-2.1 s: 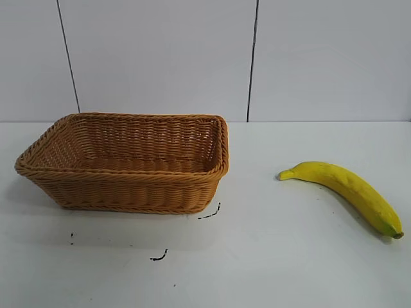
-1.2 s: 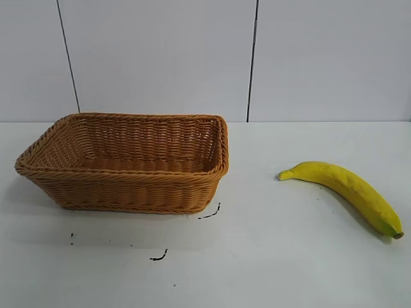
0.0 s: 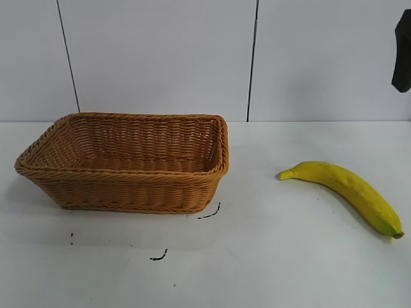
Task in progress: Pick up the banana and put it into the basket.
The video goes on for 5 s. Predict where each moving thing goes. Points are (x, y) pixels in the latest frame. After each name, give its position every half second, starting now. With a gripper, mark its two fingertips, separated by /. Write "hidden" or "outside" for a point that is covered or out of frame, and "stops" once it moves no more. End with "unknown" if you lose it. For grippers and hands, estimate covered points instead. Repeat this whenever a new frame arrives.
yellow banana: (351, 189) (351, 189) (351, 189) (351, 189) (351, 189) (350, 189) (350, 189) (357, 118) (350, 78) (289, 89) (218, 107)
black robot gripper: (402, 92)/(410, 81) (376, 108)/(410, 96) (360, 133)/(402, 120) (346, 160)/(391, 146) (332, 186)/(380, 172) (334, 198)/(373, 184) (342, 199)/(369, 186) (350, 130)/(377, 118) (342, 90)/(368, 77) (280, 102)/(303, 90) (208, 121)/(229, 111)

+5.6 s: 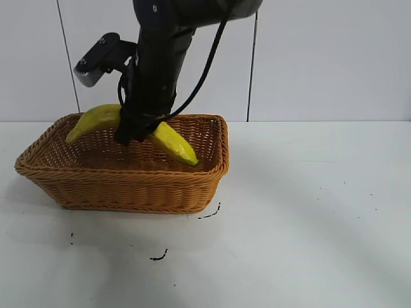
yellow banana: (134, 129) (131, 139) (123, 158) stops
black robot gripper: (122, 144)/(141, 137) (119, 155)/(137, 146) (123, 153)/(111, 139) (158, 84)/(207, 77) (270, 73)/(319, 70) (313, 75)/(365, 73) (339, 76)/(393, 75) outside outside outside outside

